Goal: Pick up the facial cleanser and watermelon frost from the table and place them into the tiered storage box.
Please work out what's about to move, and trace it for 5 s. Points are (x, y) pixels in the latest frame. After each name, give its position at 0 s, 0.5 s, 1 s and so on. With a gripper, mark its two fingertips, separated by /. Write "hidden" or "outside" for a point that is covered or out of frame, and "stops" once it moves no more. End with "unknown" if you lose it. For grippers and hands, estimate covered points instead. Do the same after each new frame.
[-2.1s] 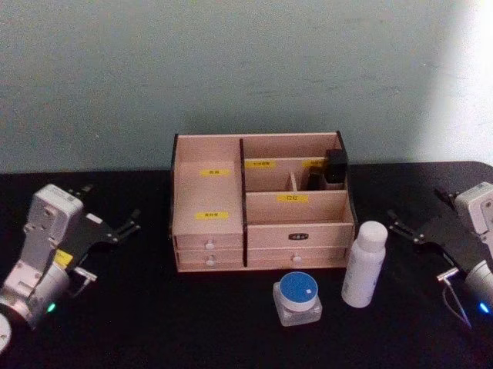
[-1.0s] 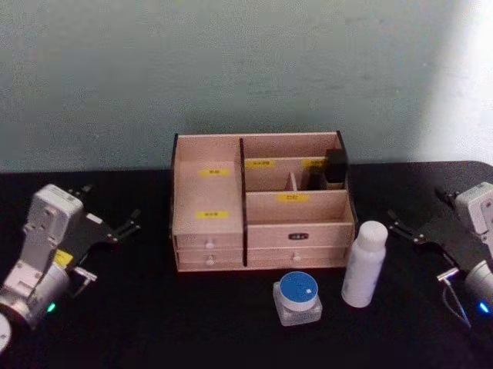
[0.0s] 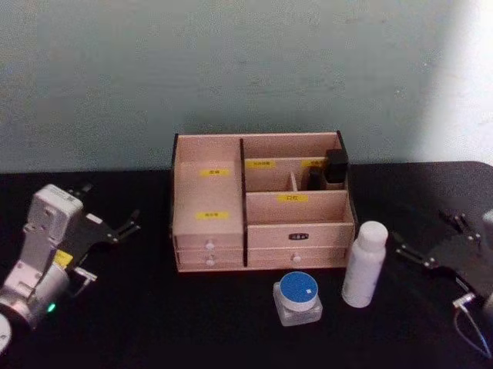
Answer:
white bottle: (364, 264) (364, 264) (364, 264) (364, 264) (364, 264) (364, 264) (366, 264) (367, 263) (366, 235) (349, 195) (325, 164)
robot's right gripper: (398, 236)/(443, 211) (401, 273)/(443, 245) (371, 287)/(410, 258) (356, 276)/(395, 251) (349, 265)/(389, 242) (349, 264)/(388, 241) (356, 259)/(380, 245) (358, 259)/(381, 245) (359, 235)/(382, 219) (341, 189)/(364, 173) (315, 157)/(338, 143)

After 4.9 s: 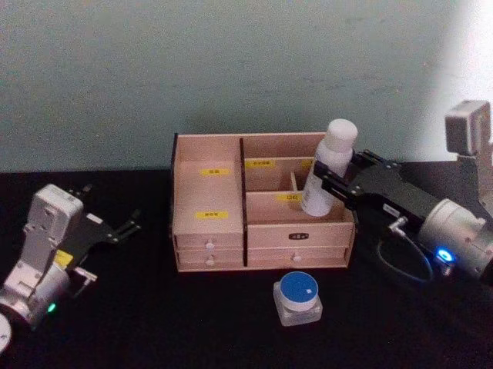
white bottle: (329, 168) (308, 151) (294, 145) (289, 143) (286, 142) (287, 141) (287, 140) (288, 141) (288, 143) (286, 145) (284, 150)
robot's right gripper: (319, 161)/(342, 147) (298, 145)/(321, 131) (285, 138)/(307, 126) (280, 137)/(302, 125) (277, 136)/(298, 123) (277, 137)/(299, 124) (279, 133)/(301, 120) (279, 138)/(301, 126) (278, 135)/(300, 123) (276, 139)/(298, 126) (274, 144)/(296, 132)

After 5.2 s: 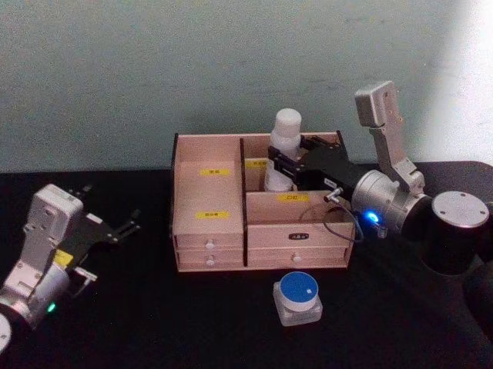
white bottle: (283, 153) (283, 157) (283, 162) (283, 166) (276, 168) stops
robot's right gripper: (273, 148)/(295, 135) (273, 156)/(294, 144) (273, 161)/(294, 150) (273, 164)/(294, 152) (268, 166)/(299, 149) (266, 168)/(301, 148) (275, 155)/(312, 133) (299, 213)/(331, 182) (307, 278)/(334, 241) (300, 301)/(326, 264) (295, 305)/(321, 268)

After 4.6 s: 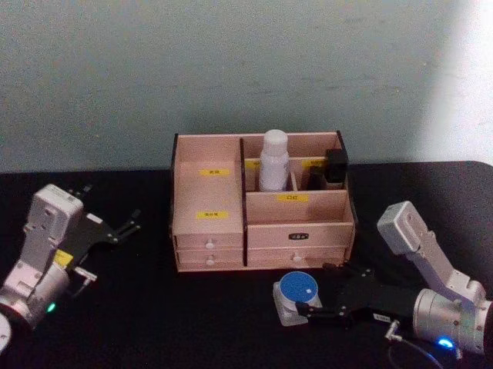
clear jar with blue lid: (297, 299) (297, 299) (297, 299) (297, 299) (297, 299) (298, 298) (298, 297) (297, 295) (295, 282) (285, 256) (260, 226)
robot's right gripper: (299, 303)/(325, 266) (294, 305)/(320, 268) (287, 302)/(313, 266) (286, 303)/(312, 266) (287, 302)/(311, 267) (289, 297)/(307, 271) (289, 297)/(307, 271) (289, 297)/(307, 271) (288, 282)/(306, 255) (284, 256)/(303, 228) (258, 226)/(278, 198)

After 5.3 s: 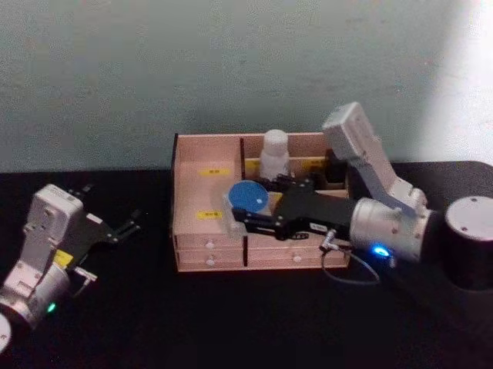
clear jar with blue lid: (246, 208) (225, 184) (215, 180) (216, 183) (216, 187) stops
robot's right gripper: (237, 207)/(257, 181) (212, 174)/(234, 152) (204, 174)/(226, 154) (205, 180)/(227, 162) (206, 181)/(228, 162) (205, 183)/(230, 162) (202, 185)/(233, 159) (202, 163)/(235, 137) (260, 115)/(299, 93) (357, 113)/(404, 103) (374, 163)/(421, 156)

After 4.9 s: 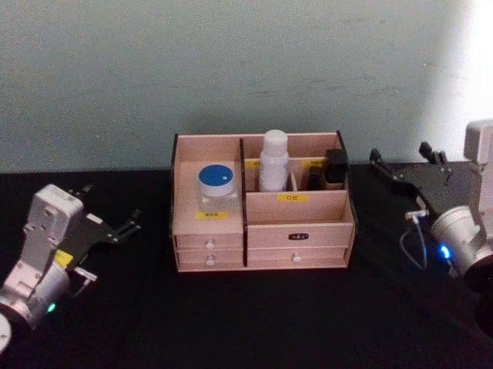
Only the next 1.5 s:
robot's right gripper: (377, 152)/(424, 145) (371, 180)/(417, 174) stops

